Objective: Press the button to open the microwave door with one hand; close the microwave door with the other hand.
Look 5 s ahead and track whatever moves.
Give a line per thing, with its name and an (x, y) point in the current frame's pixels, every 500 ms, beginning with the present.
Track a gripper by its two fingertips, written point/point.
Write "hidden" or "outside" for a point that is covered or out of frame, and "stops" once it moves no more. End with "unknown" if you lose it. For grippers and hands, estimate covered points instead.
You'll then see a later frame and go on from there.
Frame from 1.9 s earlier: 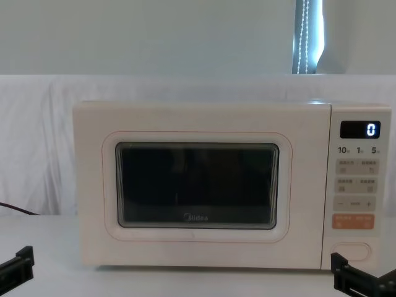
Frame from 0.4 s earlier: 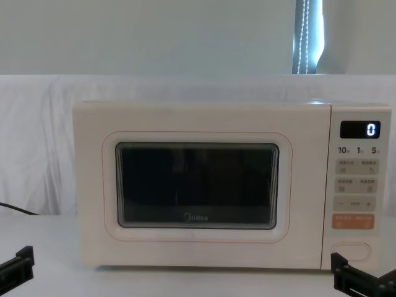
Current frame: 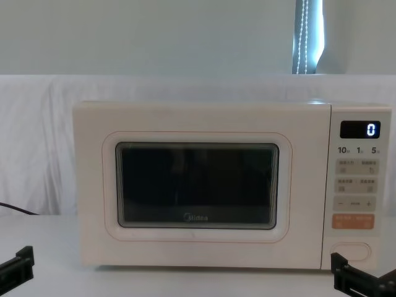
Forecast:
right gripper: (336, 259)/(395, 249) (336, 259)/(395, 249) (344, 256)/(392, 246) (359, 254)/(384, 249) (373, 249)/(380, 249) (379, 240)/(385, 238) (383, 243)/(390, 242) (370, 247)/(376, 246) (357, 249)/(363, 248) (350, 253)/(356, 252) (345, 255)/(351, 254)

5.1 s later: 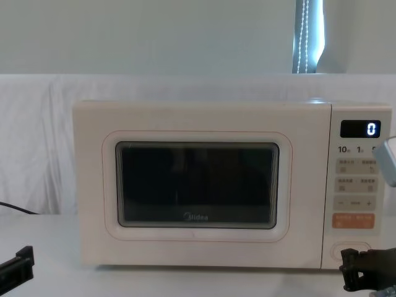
white microwave door: (202, 186) (202, 186) (202, 186) (202, 186) (202, 186) (202, 186) (202, 186) (202, 186) (204, 186) (204, 192) (186, 203)
right gripper: (344, 256)/(350, 254) (344, 255)/(350, 253) (345, 253)/(351, 252) (346, 252)/(352, 251) (348, 250)/(355, 249) (349, 250)/(355, 248) (350, 250)/(357, 249) (354, 250)/(360, 248) (357, 250)/(363, 248) (355, 249)/(361, 248) (350, 249)/(357, 247)

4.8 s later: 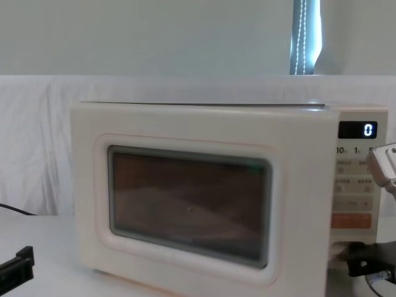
white microwave door: (205, 200) (158, 207) (125, 209) (118, 210) stops
left gripper: (28, 252)/(0, 251) (28, 252)/(0, 251) (28, 252)/(0, 251) (28, 252)/(0, 251) (28, 252)/(0, 251) (28, 252)/(0, 251) (28, 252)/(0, 251) (28, 252)/(0, 251) (28, 248)/(0, 247) (28, 238)/(0, 237) (21, 219)/(0, 217)
right gripper: (351, 249)/(357, 247) (350, 248)/(356, 247) (347, 249)/(353, 247) (339, 248)/(345, 247) (332, 246)/(342, 243) (331, 257)/(359, 241) (355, 273)/(395, 255) (359, 275)/(395, 259) stops

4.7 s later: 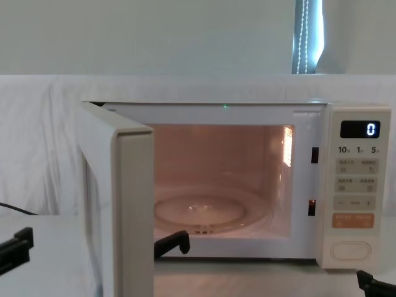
white microwave door: (118, 210) (118, 210) (118, 210) (121, 210) (124, 210) (128, 210) (159, 207) (188, 204) (202, 201) (207, 199) (208, 197)
left gripper: (28, 235)/(0, 233) (16, 208)/(0, 207) (3, 182)/(0, 180) (26, 167)/(24, 165) (58, 156)/(54, 154) (90, 144)/(84, 142) (130, 138)/(125, 136) (163, 139)/(158, 137) (185, 139)/(180, 138) (200, 137)/(196, 135) (203, 136)/(199, 135)

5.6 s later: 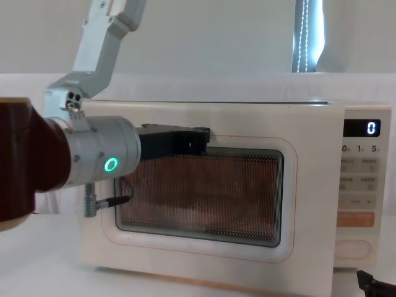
white microwave door: (209, 194) (207, 191) (205, 189) (206, 186) (207, 186) (205, 185) stops
left gripper: (207, 135)/(202, 134) (206, 134)/(201, 133) (204, 133)/(199, 131) (206, 131)/(201, 130) (210, 130)/(204, 129) (210, 130)/(204, 129) (209, 130)/(203, 128) (211, 126)/(203, 125) (214, 121)/(203, 119) (187, 126)/(153, 119) (117, 166)/(56, 153)

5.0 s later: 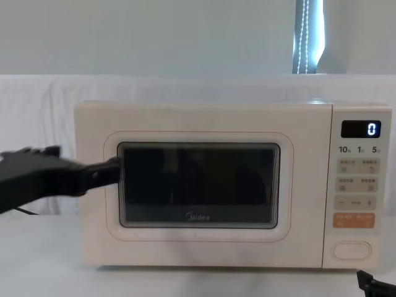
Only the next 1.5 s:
left gripper: (117, 166)/(56, 153) (94, 181)/(36, 172) (72, 195)/(16, 191) (54, 207)/(0, 206)

